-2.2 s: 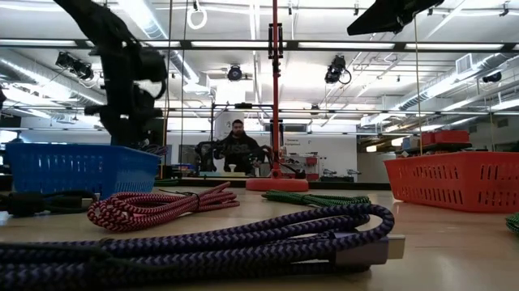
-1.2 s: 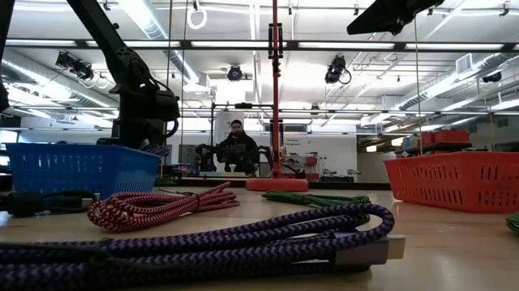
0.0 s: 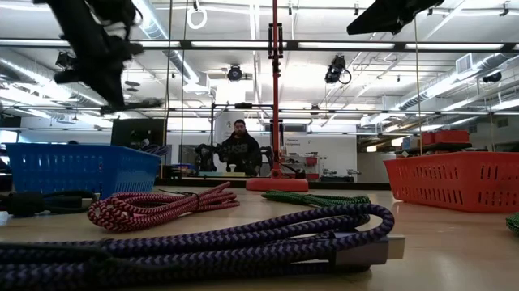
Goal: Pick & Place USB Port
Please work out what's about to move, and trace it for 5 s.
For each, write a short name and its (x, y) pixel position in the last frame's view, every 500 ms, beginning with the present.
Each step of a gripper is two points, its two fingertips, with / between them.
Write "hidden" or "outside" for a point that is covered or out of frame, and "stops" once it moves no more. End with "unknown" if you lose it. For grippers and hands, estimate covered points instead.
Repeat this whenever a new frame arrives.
green braided USB cable: (131, 106) (122, 98) (118, 88) (114, 88) (108, 103) (109, 118) (108, 128) (114, 141) (124, 152) stops
robot's left gripper: (120, 103)/(122, 102) (96, 86)/(98, 85) (107, 88)/(109, 86) (95, 89)/(96, 87) (93, 110)/(95, 109) (101, 114)/(103, 112) (89, 141)/(92, 139) (85, 144)/(93, 139) (99, 134)/(111, 126) (146, 86)/(153, 72) (164, 101)/(172, 84)
robot's right gripper: (347, 31)/(347, 33) (346, 29)/(346, 31) (346, 29)/(346, 30) (346, 28)/(346, 30) (346, 28)/(346, 30) (346, 29)/(346, 31) (347, 31)/(347, 32) (347, 32)/(348, 33) (347, 33)/(347, 35) (330, 47)/(329, 49) (320, 39)/(319, 41)

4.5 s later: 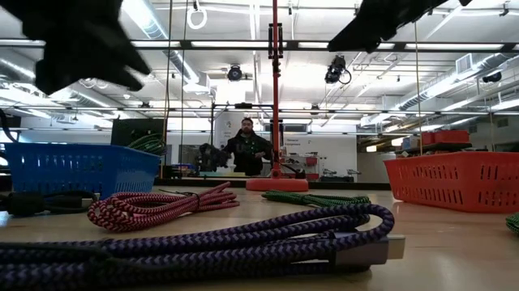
red braided USB cable: (161, 207) (161, 207) (161, 207) (161, 207) (161, 207) (158, 207) (156, 208) (141, 206) (141, 206) (141, 206) (149, 205)
robot's left gripper: (146, 86)/(153, 72) (164, 101)/(172, 84) (165, 129)/(174, 119) (175, 170)/(186, 161) (175, 196)/(187, 190) (180, 206)/(192, 200) (177, 207)/(190, 201) (171, 192)/(180, 187) (166, 190)/(174, 186) (180, 188)/(190, 184) (175, 211)/(192, 207)
robot's right gripper: (330, 47)/(329, 49) (320, 39)/(319, 41) (321, 40)/(320, 42) (323, 44)/(322, 46) (324, 46)/(323, 48) (324, 47)/(323, 48) (324, 47)/(323, 49) (325, 48)/(324, 50) (326, 50)/(325, 51) (326, 51)/(326, 52) (328, 54)/(327, 55)

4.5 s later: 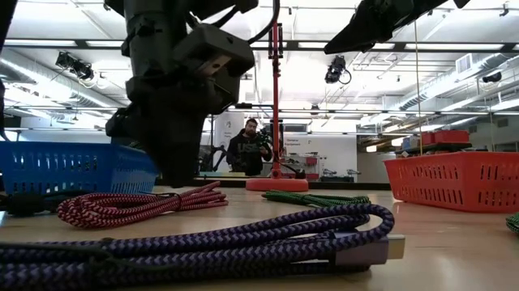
red braided USB cable: (141, 206) (149, 205) (156, 203) (165, 176) (153, 88) (125, 51) (108, 86) (101, 128) (95, 141) (92, 151) (92, 155)
robot's left gripper: (180, 188)/(190, 184) (175, 211)/(192, 207) (193, 206)/(195, 205) (203, 177)/(205, 176) (191, 83)/(192, 83) (143, 46)/(144, 46) (124, 83)/(125, 82) (116, 114)/(117, 113) (99, 145)/(101, 144) (100, 148)/(107, 142) (103, 128)/(112, 121)
robot's right gripper: (326, 51)/(326, 52) (328, 54)/(327, 55) (328, 54)/(327, 55) (330, 56)/(329, 57) (333, 60)/(332, 61) (337, 68)/(335, 69) (330, 65)/(329, 66) (328, 55)/(328, 56) stops

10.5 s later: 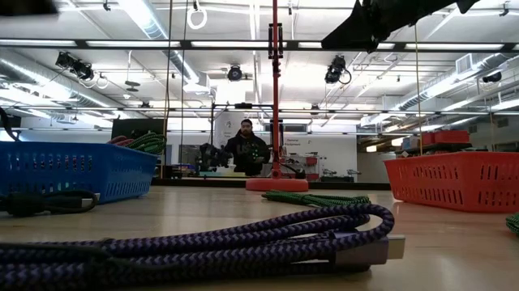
black USB cable: hidden (156, 4) (254, 5) (272, 6) (296, 5) (317, 11) (336, 21) (369, 45) (411, 78) (454, 112) (450, 129)
robot's left gripper: outside outside outside outside outside outside outside outside outside outside (244, 3)/outside
robot's right gripper: (322, 45)/(322, 47) (316, 22)/(316, 24) outside outside outside outside outside (366, 44)/(366, 45) (424, 90)/(424, 92) (434, 115)/(434, 117) (440, 126)/(442, 131)

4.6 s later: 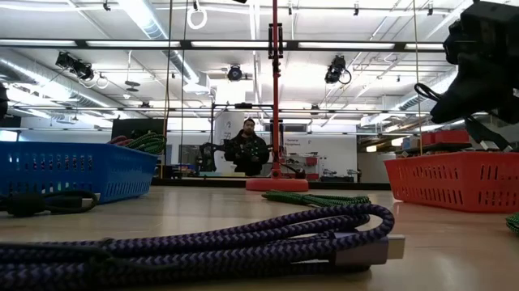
black USB cable: (462, 119) (446, 132) (430, 145) (424, 150) (424, 150) (424, 150) (424, 150) (424, 150) (430, 148) (439, 146) (434, 145)
robot's right gripper: (434, 116)/(435, 117) (441, 129)/(443, 135) (430, 120)/(434, 130) (419, 114)/(425, 126) (388, 84)/(391, 92) (419, 137)/(426, 135) (462, 181)/(469, 178) (459, 187)/(465, 186) (465, 197)/(471, 196) (466, 199)/(466, 198) (441, 148)/(441, 148)

